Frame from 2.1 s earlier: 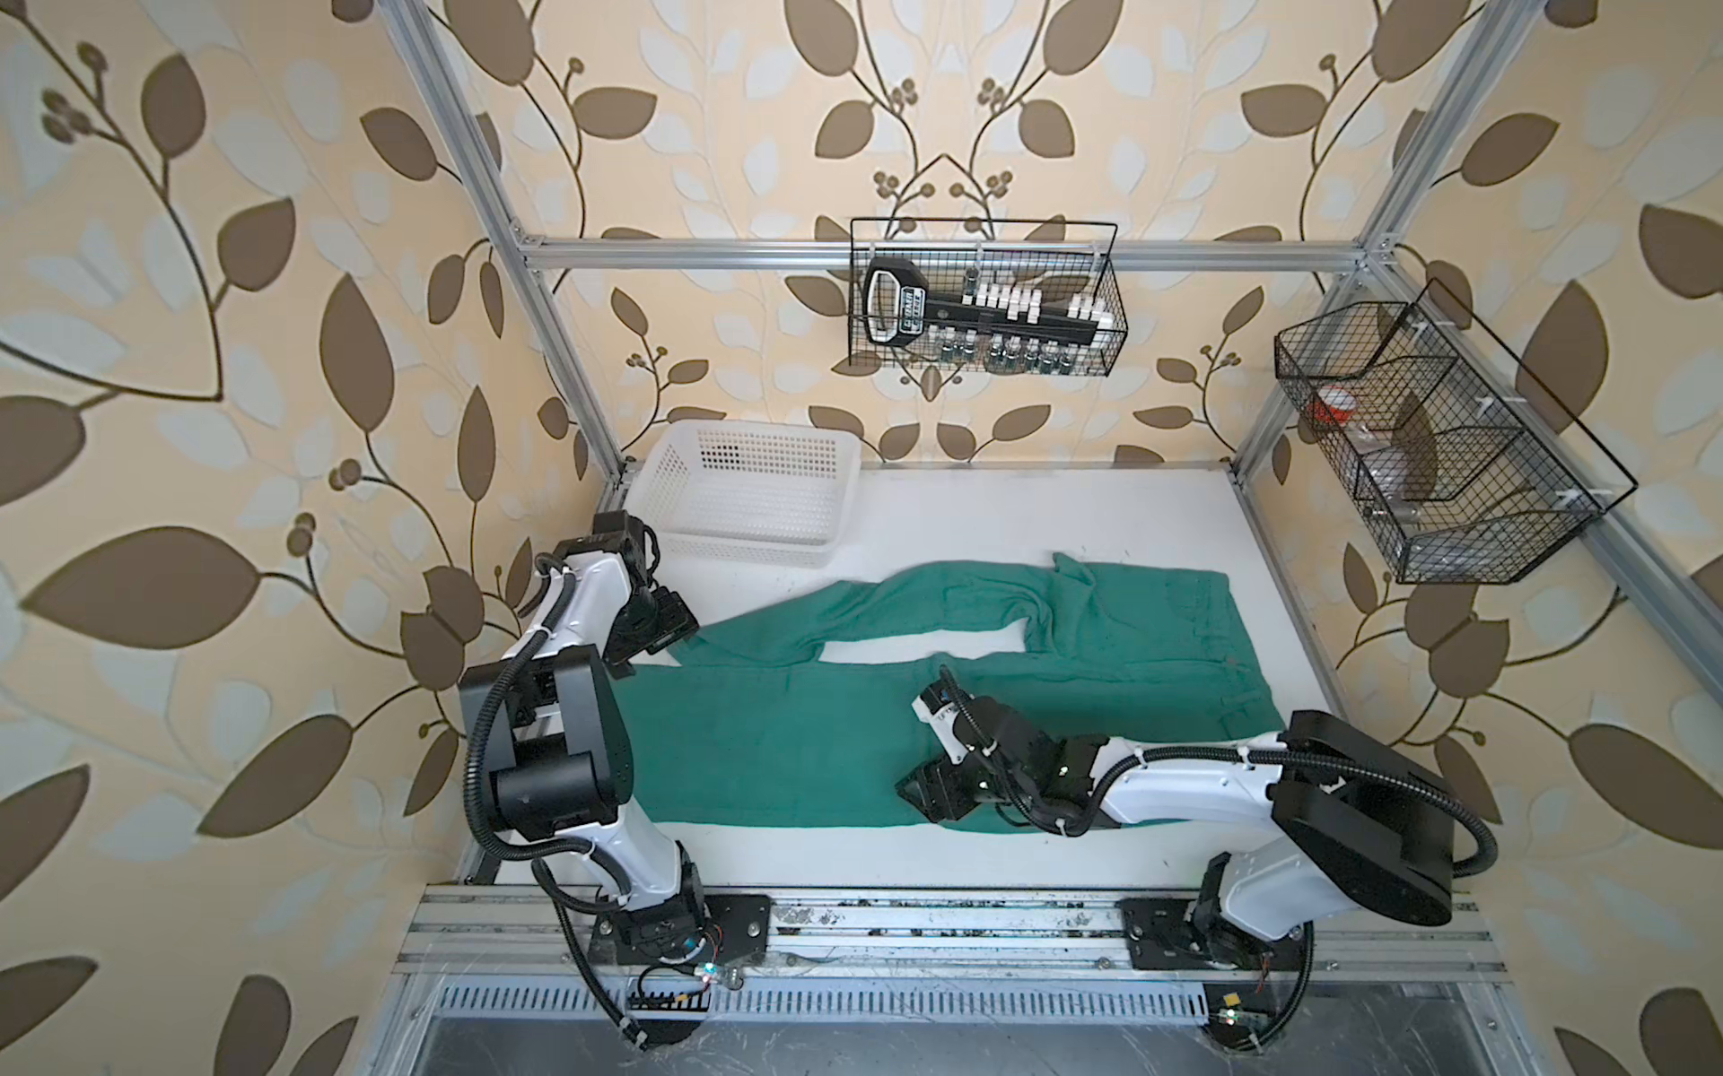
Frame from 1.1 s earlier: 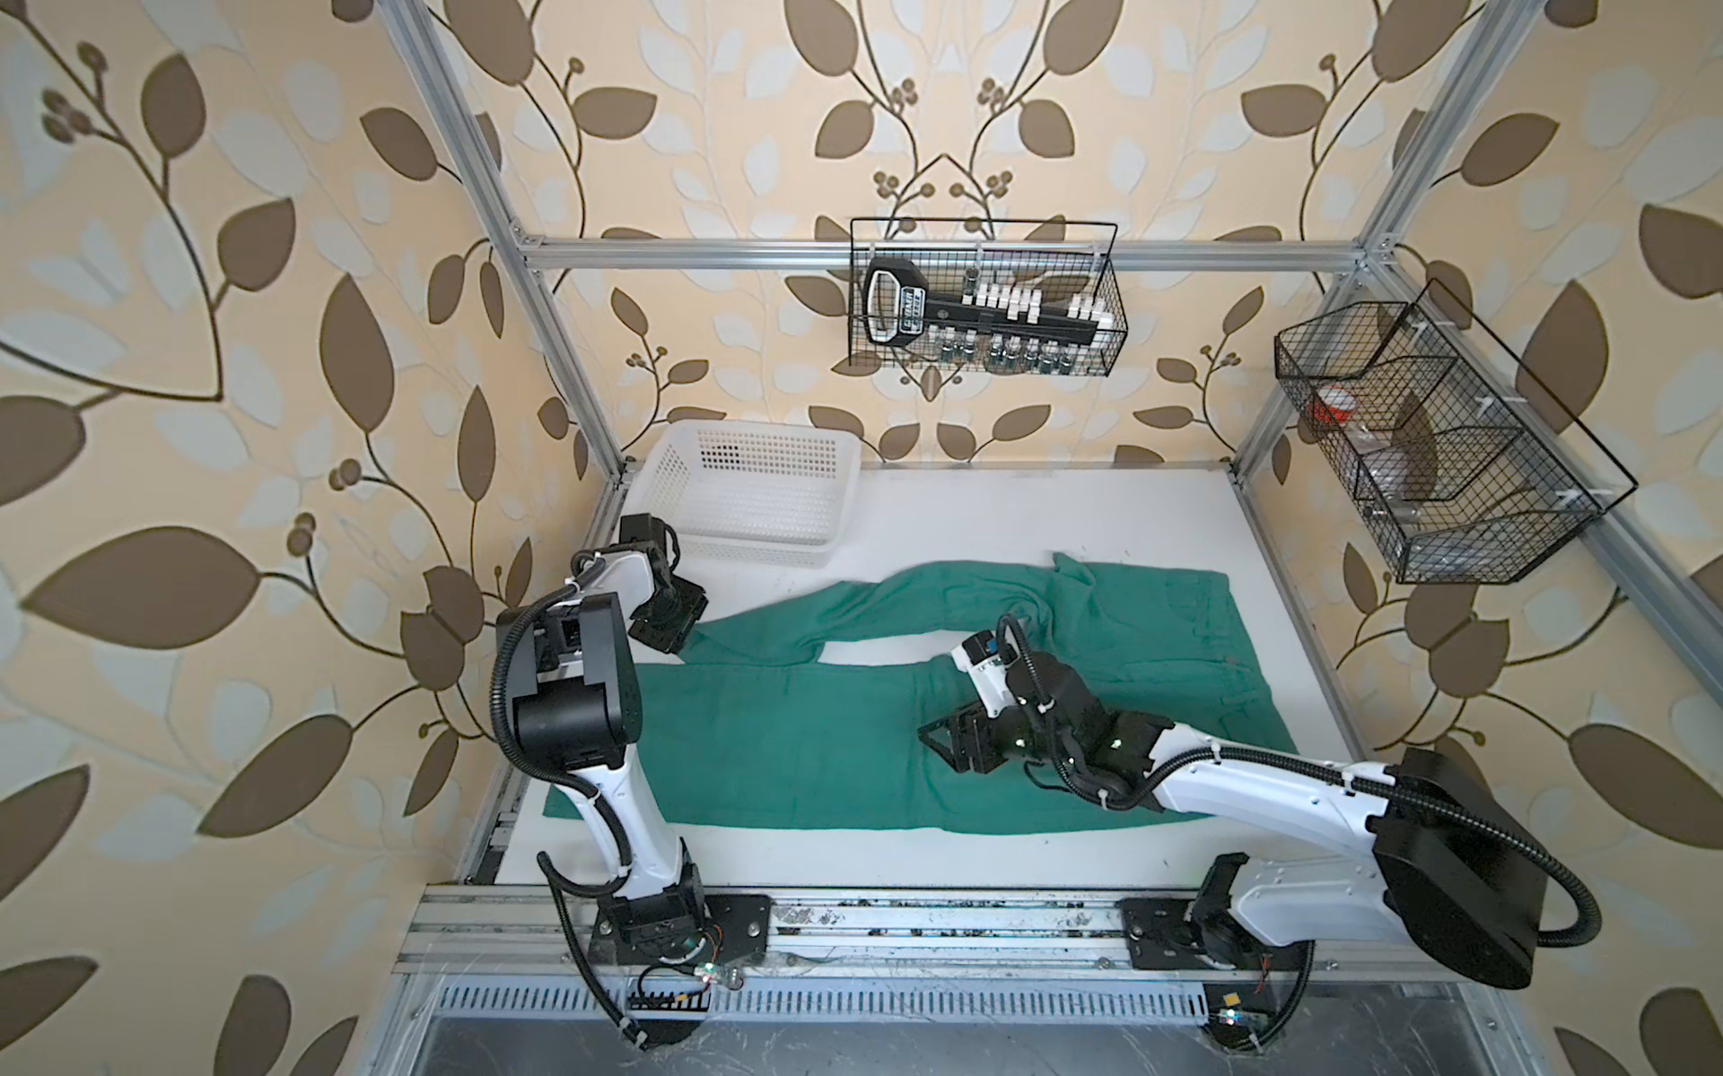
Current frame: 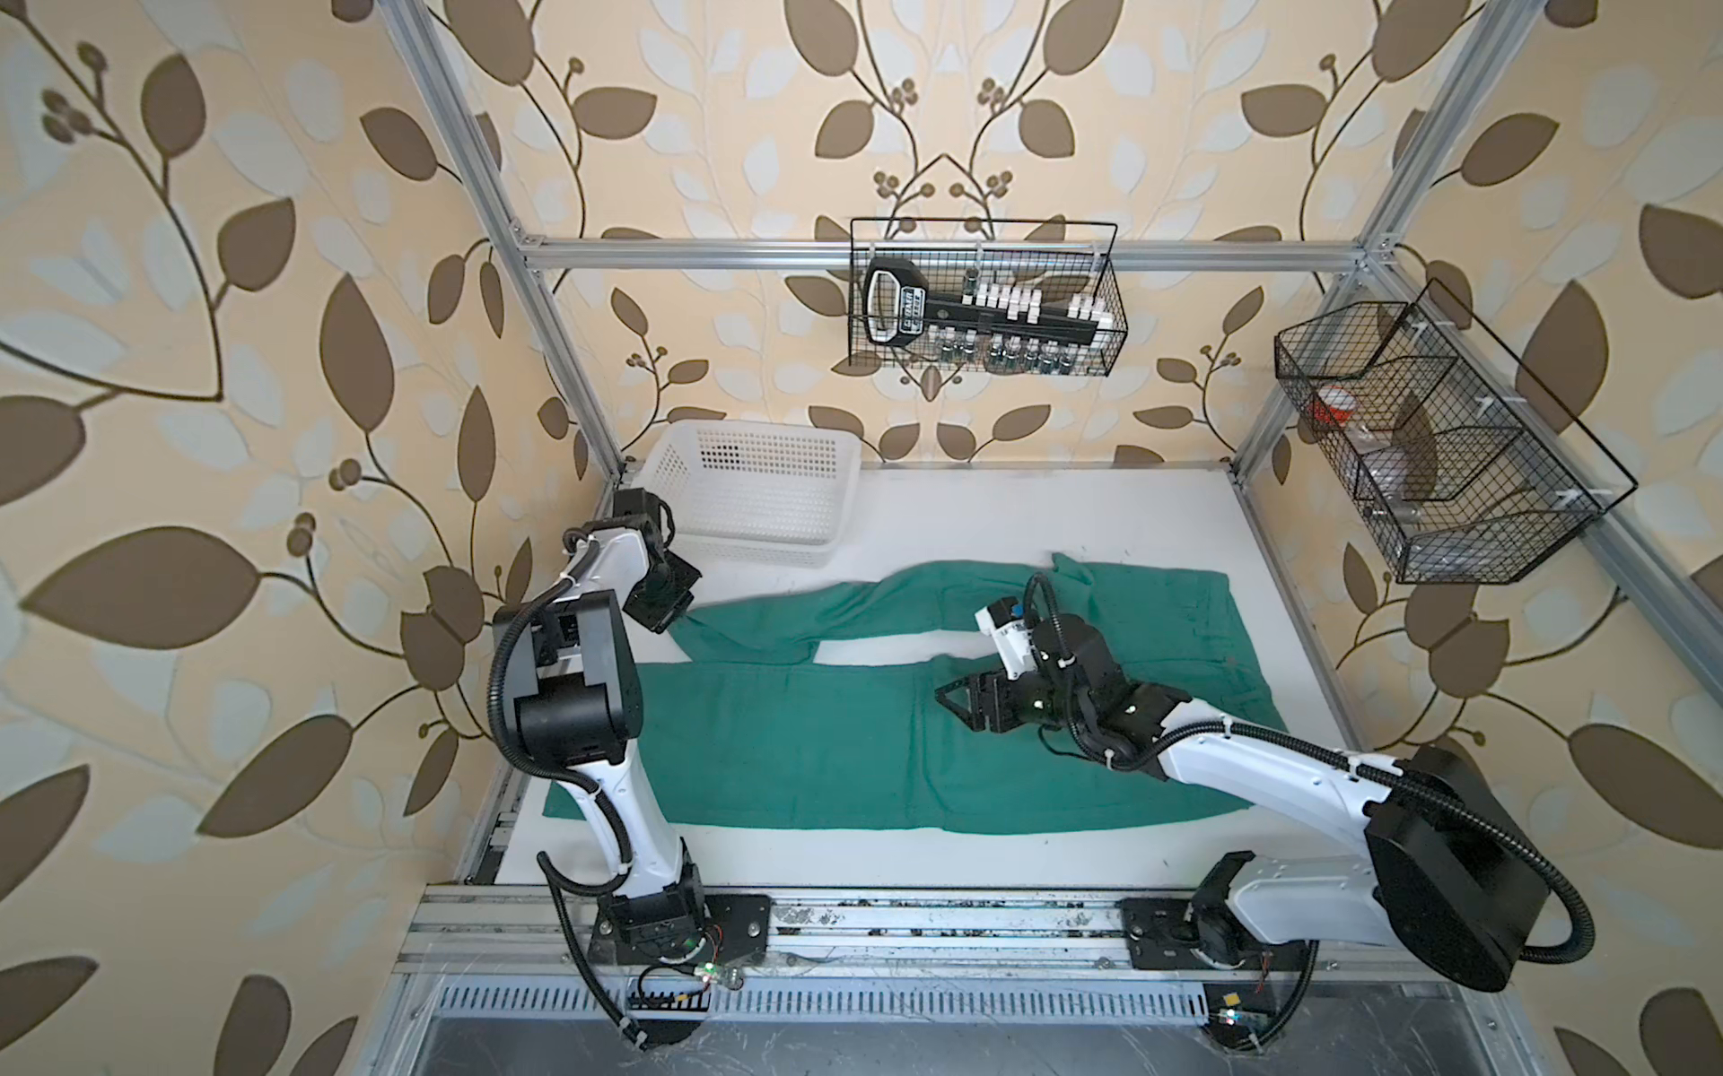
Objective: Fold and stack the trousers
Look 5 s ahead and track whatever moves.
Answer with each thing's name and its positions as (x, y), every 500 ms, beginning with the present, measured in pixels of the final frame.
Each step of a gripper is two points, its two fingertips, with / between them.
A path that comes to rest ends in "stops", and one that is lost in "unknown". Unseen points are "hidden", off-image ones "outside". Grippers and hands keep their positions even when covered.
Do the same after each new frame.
robot's left gripper: (679, 611)/(680, 610) (658, 503)/(659, 503) (646, 595)/(648, 595) (626, 574)/(627, 573) (633, 540)/(634, 540) (641, 592)/(642, 591) (620, 607)/(621, 607) (631, 676)/(633, 675) (614, 710)/(638, 694) (604, 669)/(632, 642) (618, 710)/(642, 677)
robot's right gripper: (937, 695)/(970, 685) (956, 667)/(988, 663) (969, 656)/(1001, 655) (970, 641)/(1004, 639) (967, 626)/(1002, 622) (984, 635)/(988, 633) (1006, 655)/(1007, 654) (1008, 688)/(1017, 684) (988, 645)/(1016, 632) (967, 630)/(997, 619) (929, 637)/(960, 625)

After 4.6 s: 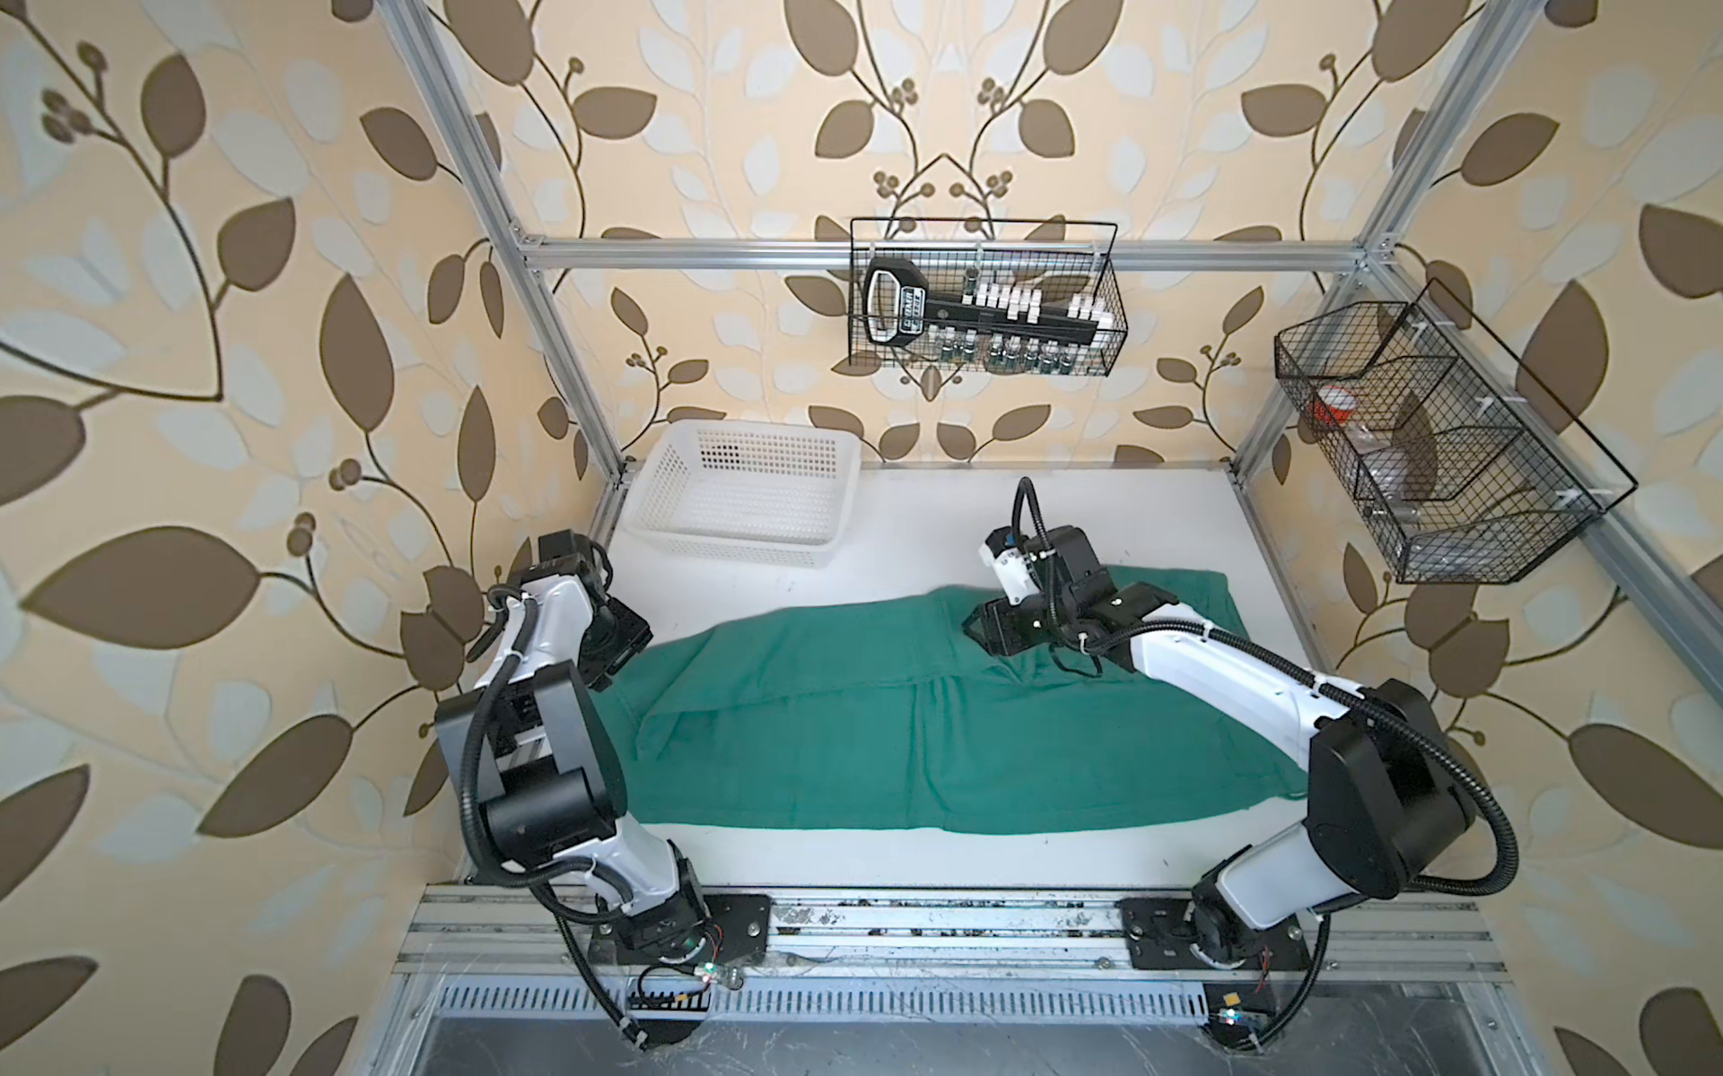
robot's left gripper: (609, 679)/(635, 651) (617, 707)/(641, 674) (615, 679)/(633, 656) (625, 664)/(627, 662) (604, 613)/(605, 611) (608, 579)/(611, 577) (606, 579)/(608, 578) (616, 576)/(619, 574) (627, 572)/(631, 569) (628, 568)/(634, 564) (620, 557)/(627, 553)
robot's right gripper: (963, 628)/(994, 617) (919, 644)/(950, 631) (910, 659)/(940, 645) (918, 652)/(949, 640) (924, 650)/(955, 638) (957, 618)/(990, 613) (989, 574)/(1022, 571) (1014, 573)/(1045, 572) (1039, 565)/(1066, 567) (1060, 557)/(1081, 561) (1065, 543)/(1092, 548)

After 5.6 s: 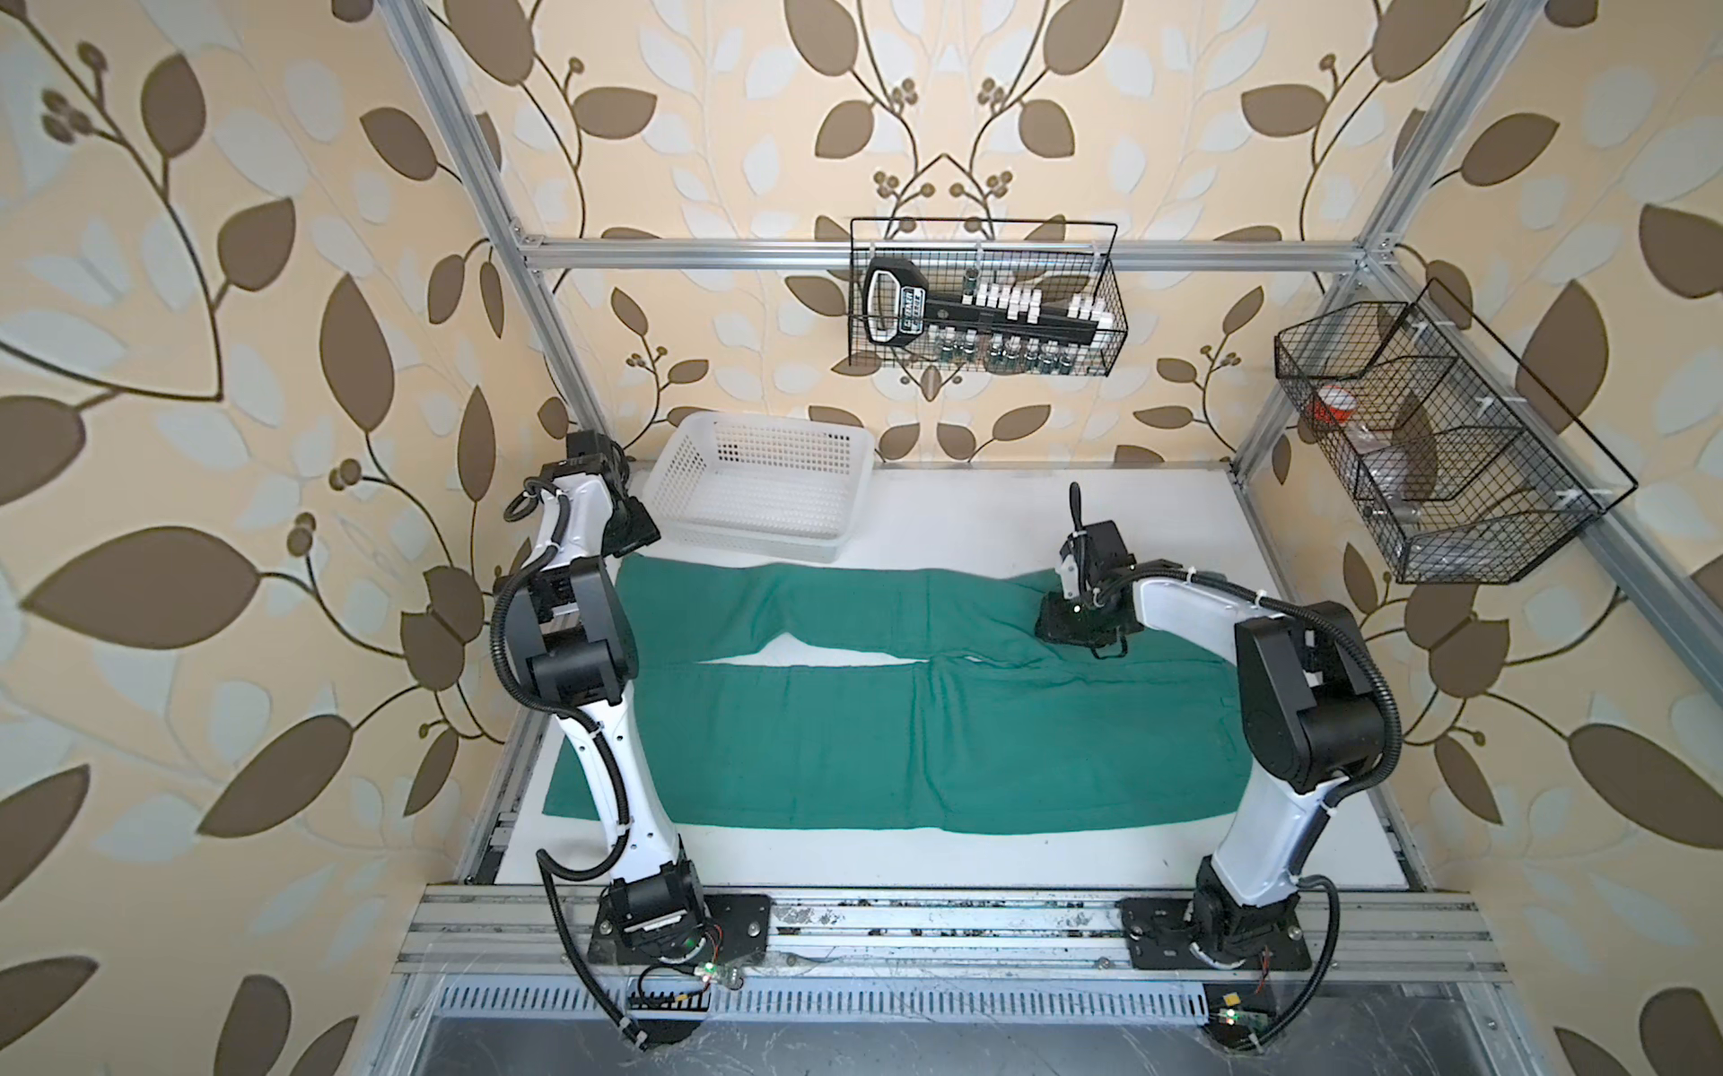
robot's left gripper: (606, 561)/(644, 542) (657, 627)/(680, 605) (668, 630)/(681, 615) (636, 642)/(659, 625) (627, 621)/(665, 591) (645, 622)/(662, 579) (635, 599)/(644, 556) (638, 588)/(645, 555) (646, 565)/(647, 561) (633, 555)/(633, 553) (580, 555)/(580, 554)
robot's right gripper: (1036, 630)/(1061, 634) (1030, 637)/(1054, 640) (1036, 640)/(1060, 644) (1044, 635)/(1071, 641) (1089, 596)/(1131, 608) (1127, 551)/(1165, 577) (1136, 572)/(1160, 590) (1147, 580)/(1151, 583) (1150, 583)/(1152, 585) (1168, 568)/(1169, 570) (1183, 564)/(1184, 565)

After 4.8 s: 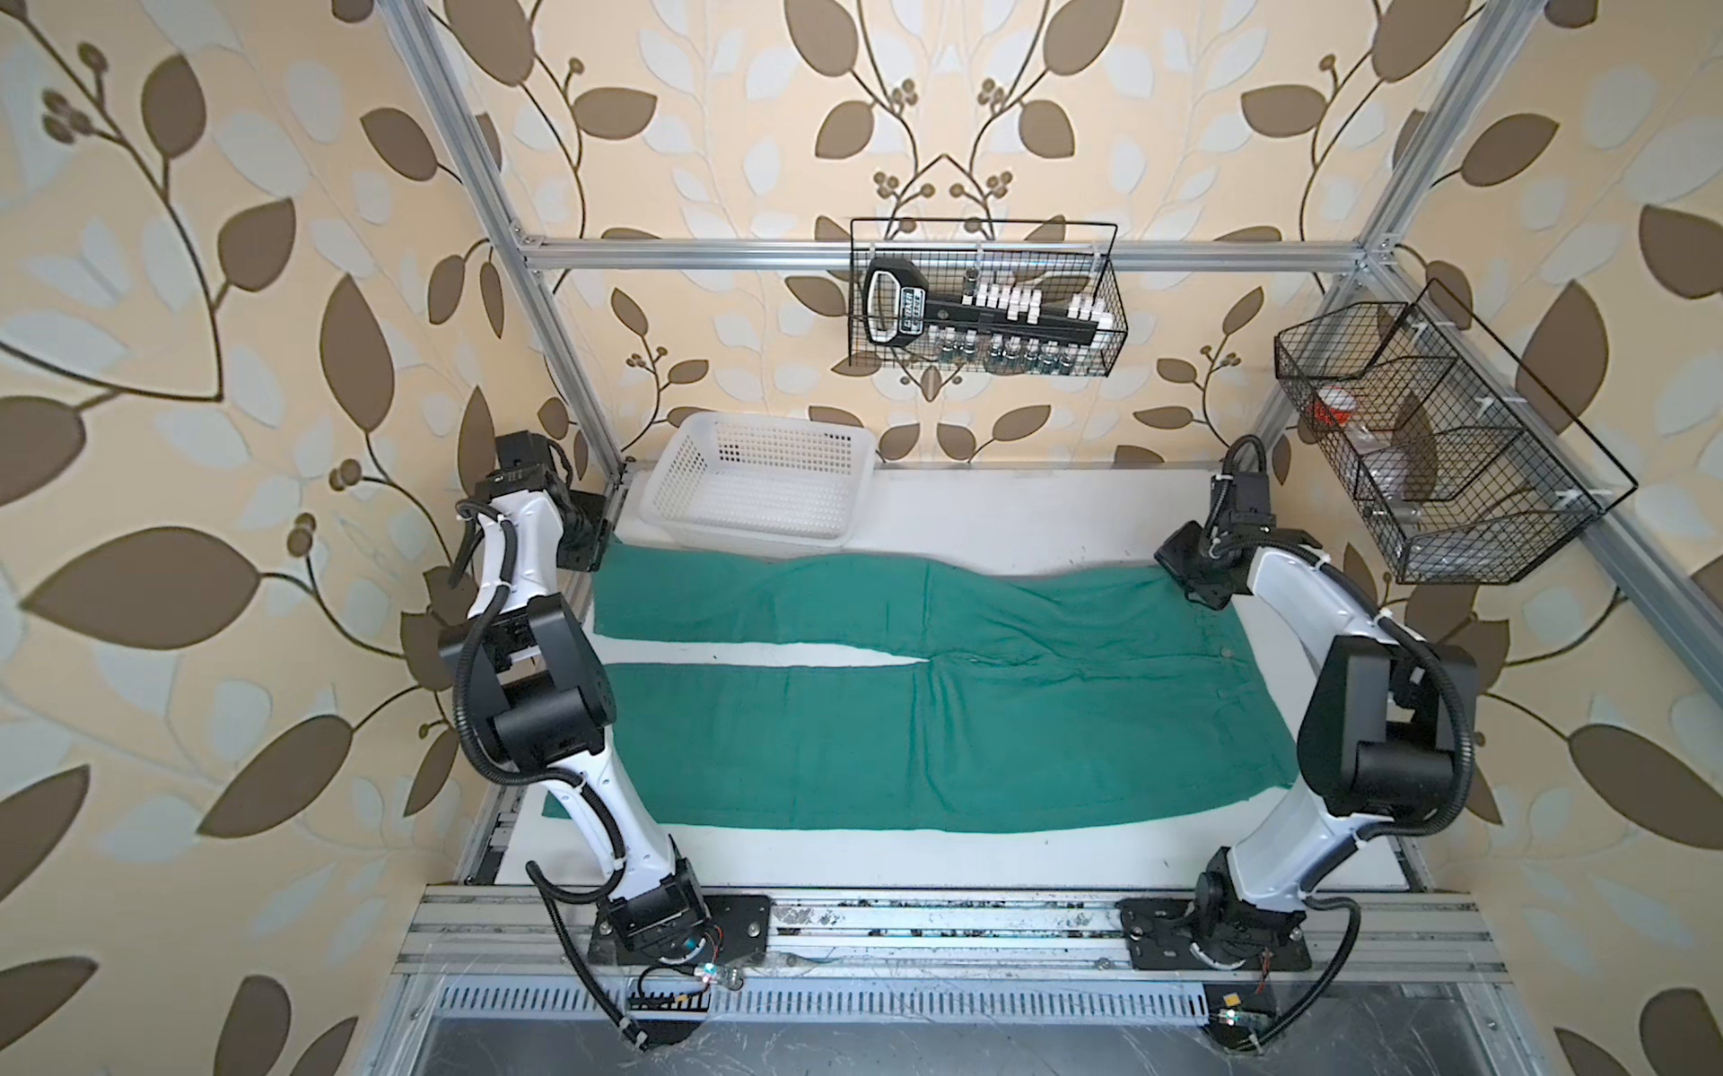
green trousers: (926, 694) (926, 705) (926, 727) (926, 737) (926, 742) (926, 742) (926, 745) (926, 745) (926, 745) (929, 718) (927, 693)
robot's left gripper: (601, 543)/(601, 542) (561, 579)/(562, 578) (563, 643)/(564, 641) (540, 690)/(540, 688) (554, 753)/(554, 752) (553, 795)/(553, 793) (553, 818)/(553, 812) (565, 786)/(565, 735) (675, 744)/(690, 704) (685, 714)/(698, 684) (686, 677)/(704, 640)
robot's right gripper: (1172, 566)/(1173, 567) (1201, 585)/(1202, 586) (1228, 644)/(1229, 646) (1248, 692)/(1249, 694) (1243, 765)/(1245, 768) (1235, 782)/(1239, 788) (1229, 766)/(1249, 793) (1198, 678)/(1233, 709) (1080, 685)/(1115, 705) (1075, 666)/(1107, 687) (1065, 623)/(1098, 641)

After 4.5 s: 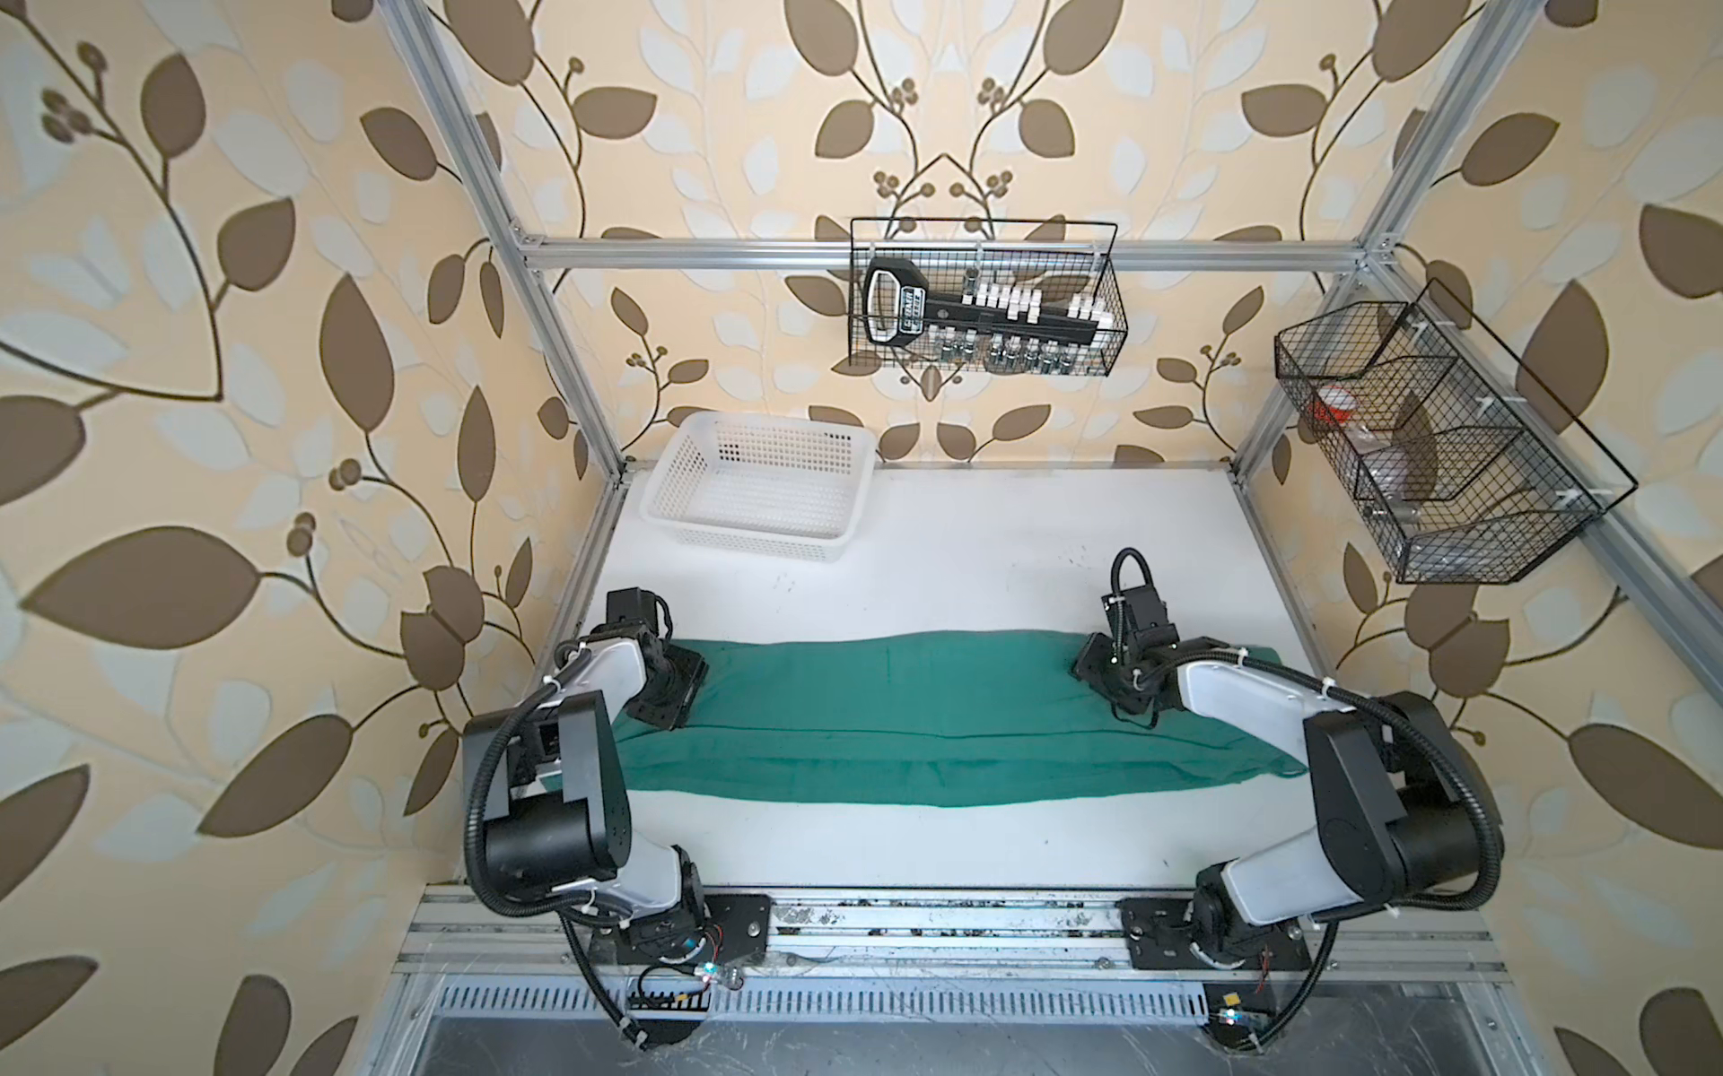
green trousers: (929, 718) (927, 693) stops
robot's left gripper: (685, 714)/(698, 684) (686, 677)/(704, 640) (691, 702)/(720, 664) (688, 742)/(721, 703) (651, 749)/(687, 707) (581, 736)/(615, 685) (577, 696)/(606, 658) (580, 669)/(596, 644) (593, 666)/(595, 663) (587, 649)/(588, 646) (579, 610)/(580, 608)
robot's right gripper: (1075, 666)/(1107, 687) (1065, 623)/(1098, 641) (970, 655)/(1002, 648) (886, 695)/(909, 683) (875, 754)/(891, 736) (881, 769)/(897, 748) (912, 720)/(932, 702) stops

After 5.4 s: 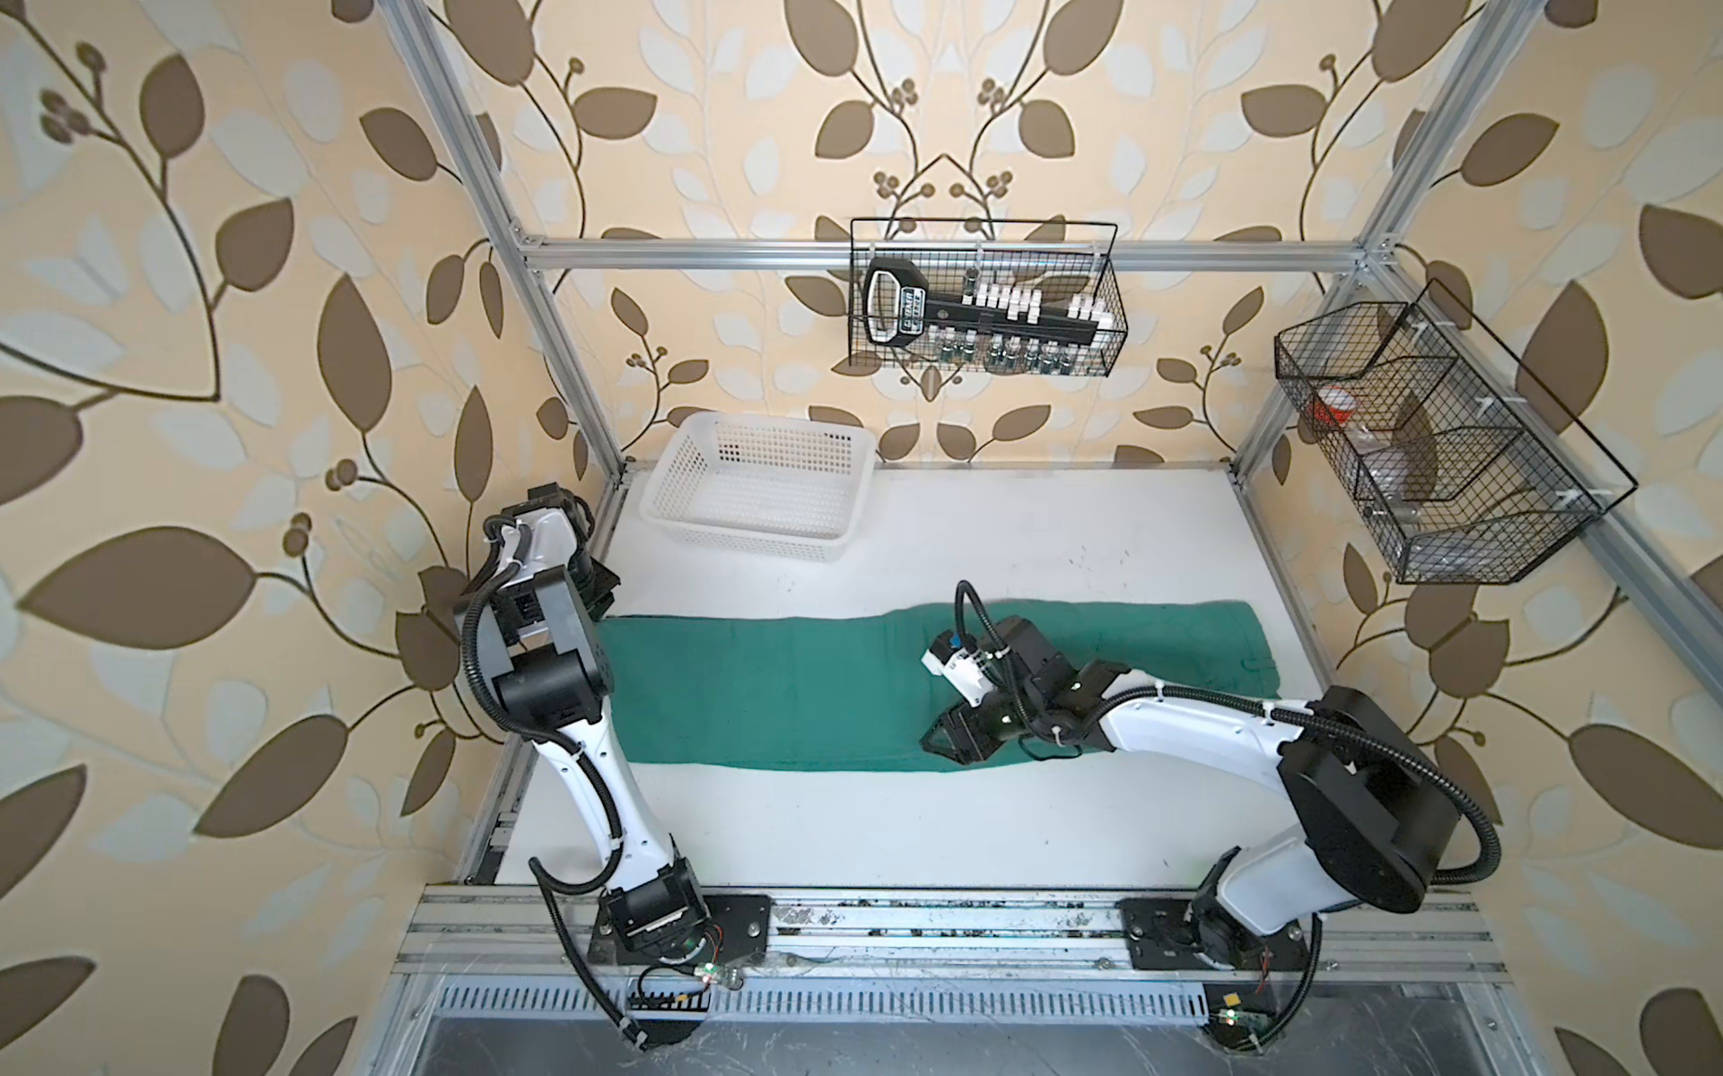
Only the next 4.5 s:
robot's left gripper: (580, 630)/(593, 620) (577, 640)/(617, 609) (660, 688)/(698, 657) (674, 698)/(711, 666) (662, 704)/(701, 675) (711, 676)/(752, 649) (765, 709)/(806, 686) (748, 713)/(787, 690) (737, 712)/(777, 687) (724, 704)/(774, 678)
robot's right gripper: (923, 745)/(945, 728) (925, 756)/(940, 729) (935, 753)/(940, 740) (935, 742)/(936, 741) (940, 778)/(941, 775) (972, 707)/(997, 680) (1145, 675)/(1177, 694) (1161, 695)/(1190, 722) (1181, 653)/(1226, 682) (1209, 635)/(1261, 659)

